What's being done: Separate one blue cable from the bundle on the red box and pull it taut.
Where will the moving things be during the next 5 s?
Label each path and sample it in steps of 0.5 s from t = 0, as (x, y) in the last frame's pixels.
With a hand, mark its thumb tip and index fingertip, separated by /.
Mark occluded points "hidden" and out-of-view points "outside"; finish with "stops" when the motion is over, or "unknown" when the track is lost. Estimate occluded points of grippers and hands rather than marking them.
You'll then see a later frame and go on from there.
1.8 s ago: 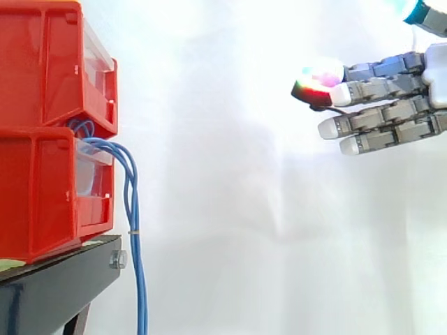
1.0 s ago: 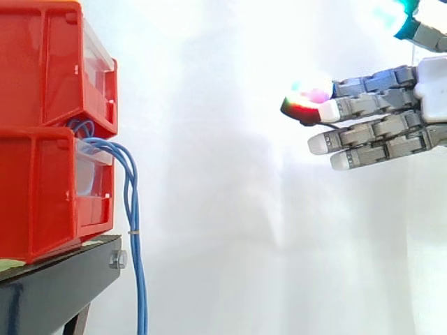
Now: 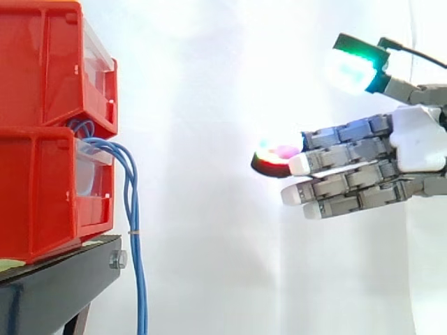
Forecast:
blue cable: (135, 222) (135, 222) (135, 222) (135, 222) (135, 222) (135, 221) (139, 220) (145, 219) (153, 217) (169, 213) (189, 209)
pair of blue cables: (134, 221) (134, 221) (134, 221) (134, 221) (134, 221) (135, 220) (140, 219) (146, 218) (154, 216) (169, 213) (190, 208)
five-fingered robot hand: (337, 77)/(267, 144) (299, 115)/(228, 183) (262, 152)/(188, 221) (233, 186)/(154, 254) (208, 216)/(122, 283) (208, 219)/(114, 287) (206, 211)/(111, 275) (202, 206)/(118, 259) (205, 208)/(131, 253) (210, 205)/(150, 243) (210, 203)/(168, 225)

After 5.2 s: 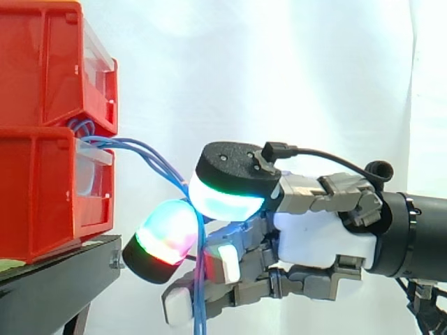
blue cable: (197, 208) (205, 198) (217, 191) (223, 181) (236, 176) (238, 171) (237, 169) (234, 168) (231, 166) (240, 164) (248, 162)
pair of blue cables: (198, 207) (205, 198) (219, 191) (224, 183) (237, 177) (240, 174) (238, 170) (236, 167) (233, 163) (242, 154) (250, 145)
five-fingered robot hand: (210, 204)/(175, 219) (218, 166)/(184, 205) (226, 165)/(194, 174) (223, 126)/(201, 161) (237, 144)/(209, 142) (239, 130)/(212, 140) (239, 121)/(214, 135) (240, 114)/(215, 129) (240, 107)/(217, 123) (247, 105)/(222, 120) (253, 103)/(228, 118)

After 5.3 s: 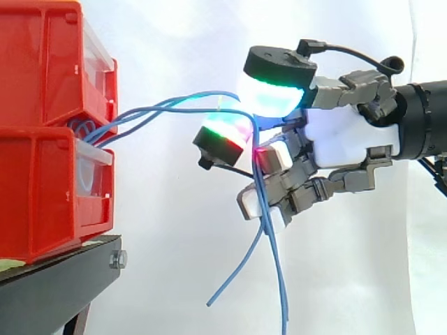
blue cable: (254, 161) (257, 157) (261, 153) (264, 149) (264, 146) (265, 138) (264, 131) (246, 135) (235, 138) (231, 138) (236, 138)
pair of blue cables: (256, 140) (257, 128) (258, 116) (259, 106) (259, 97) (258, 85) (257, 78) (241, 72) (230, 70) (231, 70) (235, 69)
five-fingered robot hand: (257, 102)/(232, 117) (260, 88)/(234, 114) (263, 75)/(236, 111) (263, 73)/(239, 105) (256, 62)/(239, 97) (258, 60)/(241, 90) (272, 73)/(243, 85) (278, 66)/(246, 77) (277, 59)/(249, 73) stops

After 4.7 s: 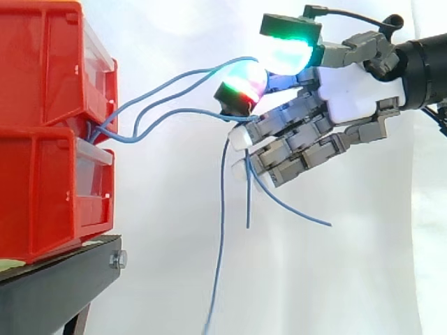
blue cable: (228, 138) (240, 138) (243, 136) (248, 136) (252, 136) (239, 149) (199, 181) (158, 213) (129, 234) (120, 236) (124, 236)
pair of blue cables: (232, 70) (237, 68) (237, 68) (238, 70) (238, 72) (235, 71) (226, 67) (217, 64) (211, 61) (213, 65) (218, 68)
five-fingered robot hand: (276, 61)/(248, 74) (276, 60)/(249, 75) (277, 50)/(249, 75) (274, 55)/(252, 78) (271, 60)/(255, 80) (269, 58)/(255, 79) (266, 46)/(249, 72) (264, 34)/(243, 66) (262, 34)/(238, 63) (259, 41)/(238, 69) (257, 43)/(241, 72)

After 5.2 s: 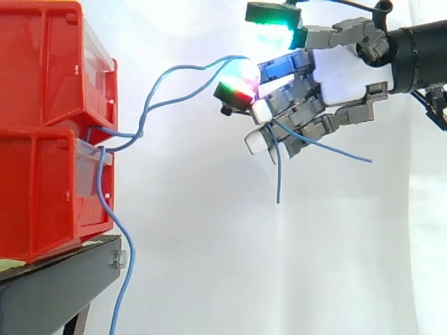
pair of blue cables: (219, 67) (222, 66) (223, 69) (217, 86) (194, 94) (192, 87) (190, 81) (189, 84) (189, 98) (191, 89) (197, 67)
five-fingered robot hand: (257, 45)/(242, 71) (257, 33)/(245, 70) (266, 59)/(247, 74) (251, 70)/(240, 90) (233, 69)/(223, 94) (230, 64)/(219, 89) (227, 60)/(216, 85) (224, 62)/(215, 93) (226, 82)/(215, 116) (232, 84)/(217, 100) (248, 41)/(231, 58)

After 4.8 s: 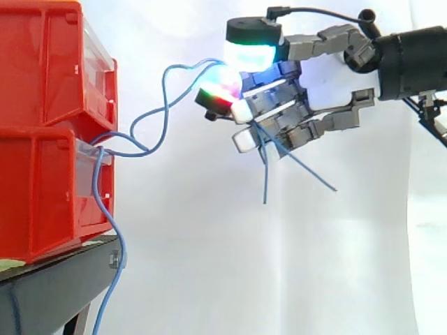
pair of blue cables: (191, 77) (202, 64) (203, 75) (203, 92) (205, 102) (204, 94) (203, 88) (199, 87) (200, 86) (203, 84) (204, 91)
five-fingered robot hand: (239, 61)/(223, 77) (255, 35)/(238, 53) (255, 54)/(239, 72) (252, 87)/(233, 102) (252, 102)/(234, 115) (251, 89)/(235, 102) (249, 78)/(235, 92) (247, 74)/(231, 92) (246, 64)/(233, 90) (246, 65)/(239, 84) (247, 70)/(238, 85)

